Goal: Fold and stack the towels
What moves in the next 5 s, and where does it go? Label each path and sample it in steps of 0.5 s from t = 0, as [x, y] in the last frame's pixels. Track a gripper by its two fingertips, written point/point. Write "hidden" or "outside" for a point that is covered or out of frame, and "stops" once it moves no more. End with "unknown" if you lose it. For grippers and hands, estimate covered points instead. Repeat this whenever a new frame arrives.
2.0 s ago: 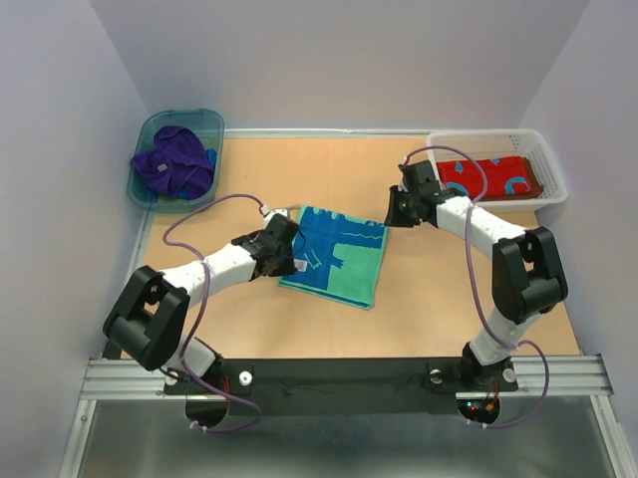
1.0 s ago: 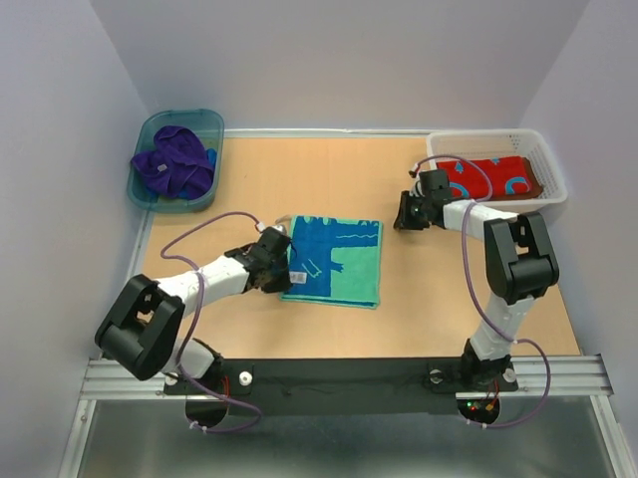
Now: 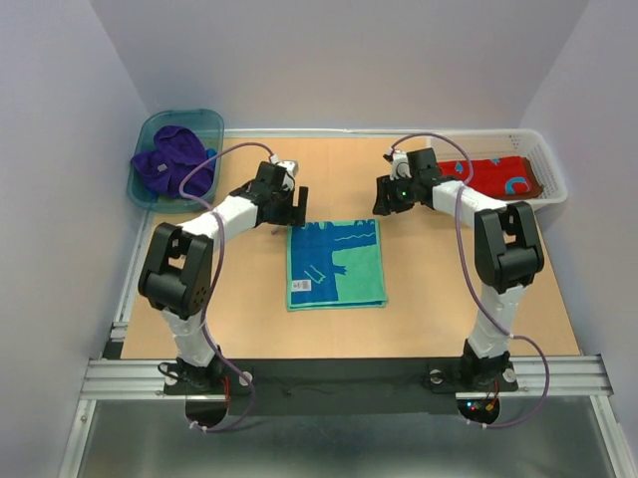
blue, green and yellow towel: [336, 265] [336, 265] [336, 265] [336, 265] [335, 265] [334, 264] [335, 265] [334, 264] [334, 260] [333, 251] [332, 248]
robot's left gripper: [278, 219]/[304, 222] [287, 219]/[304, 223] [288, 220]/[298, 224] [286, 221]/[298, 224] [286, 221]/[296, 224] [286, 223]/[291, 224] [282, 226]/[290, 228] [285, 228]/[285, 228] [286, 221]/[286, 221] [286, 204]/[286, 204] [284, 220]/[284, 220]
robot's right gripper: [372, 212]/[383, 209] [371, 221]/[378, 219] [373, 221]/[376, 220] [372, 222]/[376, 220] [368, 221]/[373, 219] [371, 219]/[371, 219] [370, 219]/[370, 219] [370, 218]/[370, 218] [372, 213]/[372, 213] [376, 197]/[376, 197] [378, 217]/[378, 217]

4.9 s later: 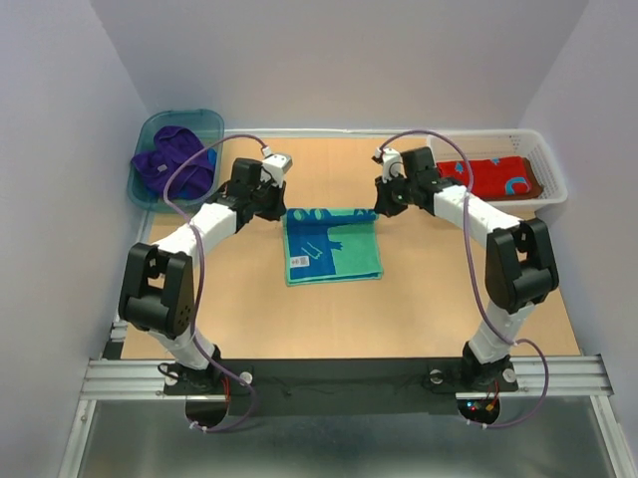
blue, green and yellow towel: [332, 246] [333, 256] [333, 259] [333, 259] [334, 259] [334, 259] [335, 260] [336, 261] [337, 262] [336, 270] [336, 270]
robot's left gripper: [284, 210]/[284, 210] [287, 249]/[287, 249] [286, 259]/[286, 259] [284, 247]/[284, 247] [279, 260]/[290, 260] [283, 241]/[304, 240] [295, 274]/[299, 274] [291, 285]/[300, 284] [302, 263]/[308, 262] [298, 289]/[300, 288] [299, 250]/[314, 245]
robot's right gripper: [378, 208]/[378, 208] [382, 246]/[382, 246] [381, 260]/[381, 260] [377, 256]/[377, 256] [377, 258]/[380, 257] [369, 245]/[374, 244] [367, 275]/[371, 274] [372, 278]/[376, 277] [366, 260]/[370, 260] [377, 280]/[382, 280] [353, 235]/[367, 237]

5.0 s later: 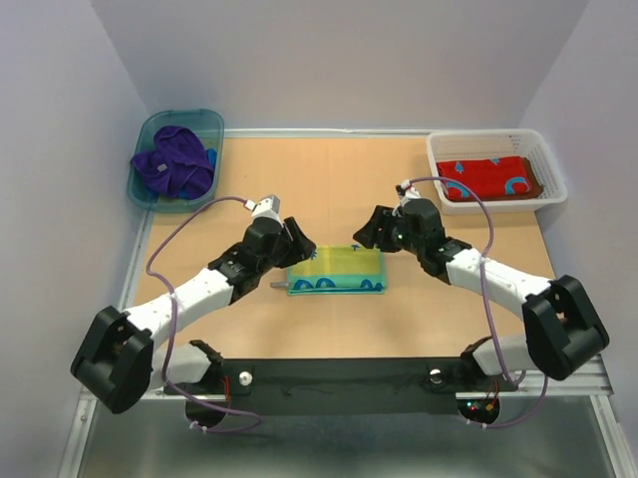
blue, green and yellow towel: [336, 270] [336, 270] [328, 265] [328, 265] [328, 265] [326, 265] [324, 267] [315, 270] [315, 273] [323, 276] [336, 272]
robot's left gripper: [299, 250]/[315, 245] [307, 250]/[316, 246] [296, 244]/[307, 238] [317, 240]/[348, 245] [348, 259]/[372, 273] [362, 266]/[380, 281] [368, 276]/[378, 285] [360, 280]/[362, 281] [364, 275]/[365, 276] [371, 273]/[372, 274] [358, 265]/[387, 279]
robot's right gripper: [353, 235]/[367, 237] [355, 245]/[367, 250] [386, 234]/[400, 241] [412, 239]/[440, 247] [413, 254]/[441, 264] [412, 261]/[439, 271] [411, 260]/[438, 270] [399, 263]/[423, 276] [372, 250]/[387, 266] [349, 256]/[362, 271] [360, 261]/[360, 261]

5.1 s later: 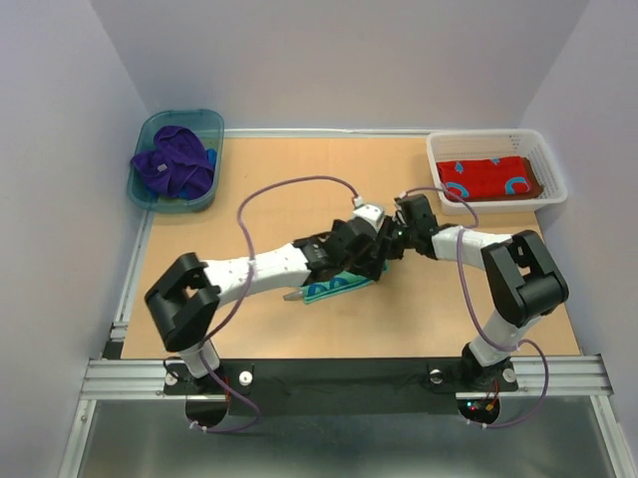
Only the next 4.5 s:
blue, green and yellow towel: [339, 271] [381, 222] [437, 184] [455, 172] [469, 169] [477, 173] [482, 173] stops
robot's left gripper: [350, 255]/[380, 267] [253, 216]/[285, 217] [244, 225]/[275, 225] [244, 228]/[275, 228] [245, 231]/[276, 231] [245, 233]/[276, 234] [245, 233]/[276, 234] [230, 216]/[263, 213] [153, 226]/[189, 211] [173, 247]/[206, 237]
robot's right gripper: [364, 253]/[364, 253] [404, 192]/[404, 192] [467, 158]/[467, 158] [492, 153]/[492, 153] [503, 146]/[503, 146] [499, 157]/[505, 156] [523, 157]/[554, 159] [537, 138]/[576, 154] [528, 193]/[568, 210] [514, 241]/[552, 255]

